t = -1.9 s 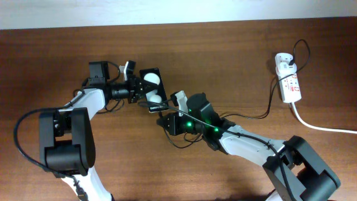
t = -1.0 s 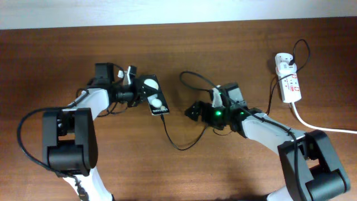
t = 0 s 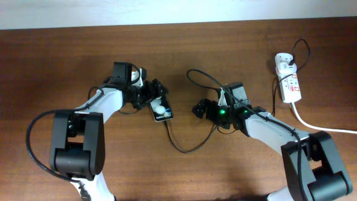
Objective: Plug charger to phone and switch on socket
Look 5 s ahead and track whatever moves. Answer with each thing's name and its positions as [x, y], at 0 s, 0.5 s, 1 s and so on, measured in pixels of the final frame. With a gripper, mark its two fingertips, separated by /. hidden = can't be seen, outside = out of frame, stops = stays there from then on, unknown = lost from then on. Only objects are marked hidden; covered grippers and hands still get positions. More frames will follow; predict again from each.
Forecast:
black phone: [160, 102] [160, 103] [160, 102] [165, 103] stops
robot's left gripper: [153, 100]/[167, 91] [150, 101]/[167, 90] [145, 98]/[163, 88] [153, 98]/[171, 90] [138, 100]/[156, 89] stops
robot's right gripper: [194, 110]/[212, 118] [194, 110]/[212, 118] [194, 110]/[212, 118] [194, 110]/[212, 118] [193, 110]/[212, 118] [209, 112]/[229, 118] [263, 89]/[292, 100] [308, 74]/[329, 94] [303, 81]/[321, 99] [297, 80]/[314, 98] [296, 77]/[313, 94]

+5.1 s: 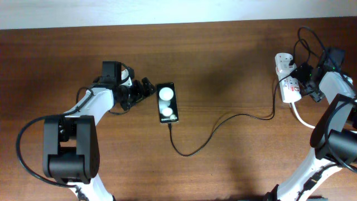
robot's left gripper: [138, 100]/[155, 89] [138, 100]/[155, 89] [138, 100]/[155, 89] [138, 100]/[155, 89] [138, 100]/[155, 89] [138, 100]/[155, 89] [145, 96]/[164, 86] [134, 96]/[157, 88] [132, 115]/[156, 113] [125, 126]/[149, 126] [120, 139]/[144, 139]
robot's right gripper: [295, 75]/[312, 92] [294, 76]/[311, 94] [289, 78]/[306, 95] [285, 83]/[306, 96] stops

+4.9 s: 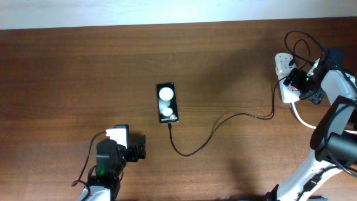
robot's left gripper: [120, 136]/[144, 137] [116, 144]/[140, 145] [103, 126]/[133, 130] stops
robot's right gripper: [285, 83]/[306, 96] [285, 83]/[306, 96] [285, 83]/[306, 96] [285, 83]/[306, 96] [285, 83]/[306, 96] [285, 83]/[306, 96] [285, 83]/[306, 96] [285, 83]/[306, 96] [304, 60]/[328, 74] [276, 44]/[305, 52] [290, 38]/[322, 46]

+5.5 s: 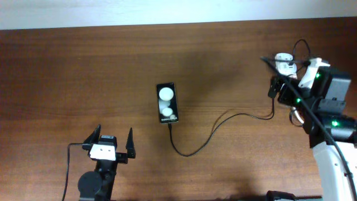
robot's right gripper: [272, 78]/[301, 86] [253, 86]/[281, 91] [255, 93]/[284, 97] [251, 126]/[278, 131] [250, 121]/[278, 126] [247, 117]/[273, 122] [248, 119]/[273, 123] [247, 128]/[273, 131] [253, 120]/[281, 122] stops

